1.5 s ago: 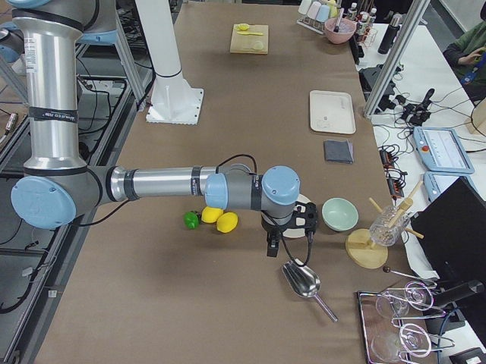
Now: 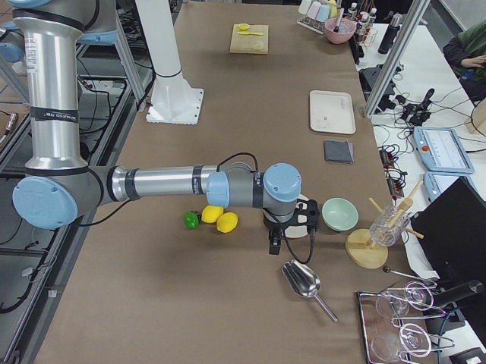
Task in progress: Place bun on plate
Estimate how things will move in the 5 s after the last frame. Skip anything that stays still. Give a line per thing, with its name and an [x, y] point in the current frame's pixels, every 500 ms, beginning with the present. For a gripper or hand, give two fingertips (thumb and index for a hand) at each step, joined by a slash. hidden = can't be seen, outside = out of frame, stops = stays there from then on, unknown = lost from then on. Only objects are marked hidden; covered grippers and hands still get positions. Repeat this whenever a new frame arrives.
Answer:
person's hand: [483, 58]/[484, 64] [482, 57]/[482, 64] [481, 56]/[480, 64] [469, 56]/[467, 62] [456, 55]/[453, 60] [457, 58]/[454, 63] stops
robot's right gripper: [275, 221]/[274, 249] [275, 221]/[273, 249] [274, 222]/[273, 249] [274, 221]/[273, 248] [275, 220]/[273, 248] [281, 209]/[282, 234] [288, 220]/[292, 245] [285, 226]/[289, 250] [284, 220]/[288, 242] [281, 220]/[285, 242] [277, 224]/[281, 246]

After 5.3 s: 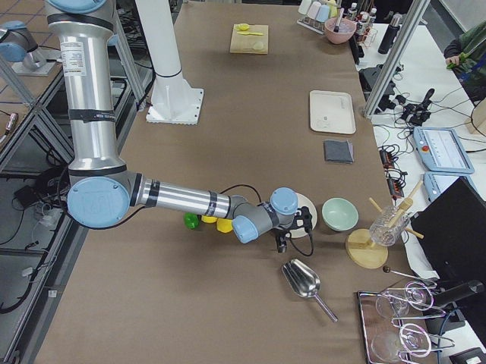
round cream plate: [292, 216] [288, 215] [288, 201] [288, 181] [283, 145] [275, 108] [271, 105] [266, 103] stops
robot's left gripper: outside outside outside outside outside outside/[281, 3] [277, 17]/[277, 21] [273, 27]/[273, 32] [272, 29]/[272, 34] [269, 33]/[268, 39] [262, 36]/[261, 43]
robot's right gripper: [276, 226]/[280, 247] [278, 233]/[279, 243] [281, 232]/[281, 234] [287, 210]/[287, 211] [288, 152]/[288, 153] [277, 124]/[277, 125] [266, 113]/[266, 114] [262, 114]/[262, 115] [264, 115]/[263, 117] [271, 107]/[269, 119] [281, 100]/[278, 116]

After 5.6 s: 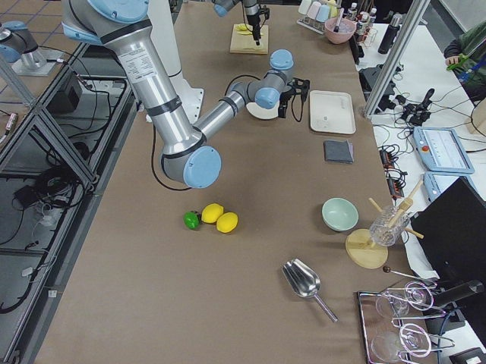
small pale bun: [257, 45] [257, 45] [257, 45] [261, 45] [266, 44] [272, 43] [271, 54] [265, 73] [260, 93] [258, 102] [257, 104]
robot's left gripper: [259, 40]/[258, 46] [258, 42]/[257, 47] [258, 44]/[257, 48] [259, 44]/[258, 47] [263, 40]/[263, 42] [272, 41]/[271, 43] [281, 53]/[281, 55] [269, 73]/[269, 75] [260, 92]/[259, 95] [257, 101]/[257, 104] [258, 100]/[258, 106]
robot's right gripper: [287, 101]/[284, 118] [289, 103]/[285, 120] [290, 104]/[286, 120] [290, 103]/[286, 119] [291, 97]/[287, 114] [296, 112]/[290, 129] [289, 168]/[288, 189] [263, 213]/[261, 238] [257, 219]/[254, 245] [258, 217]/[255, 244] [260, 215]/[257, 241]

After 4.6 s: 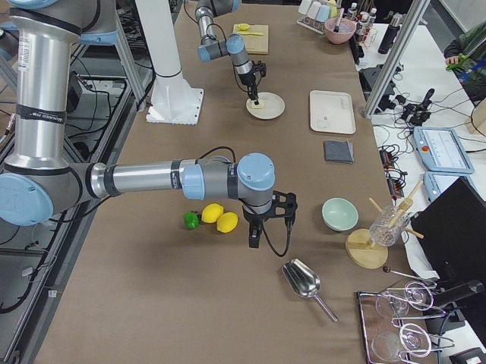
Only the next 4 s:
robot's left gripper: [258, 101]/[257, 105] [259, 98]/[258, 106] [281, 73]/[279, 83] [304, 44]/[302, 53] [305, 25]/[304, 34] outside/[295, 6] outside outside outside
robot's right gripper: [259, 216]/[256, 243] [260, 214]/[258, 241] [261, 214]/[258, 241] [259, 217]/[256, 244] [261, 215]/[258, 242] [264, 213]/[262, 239] stops

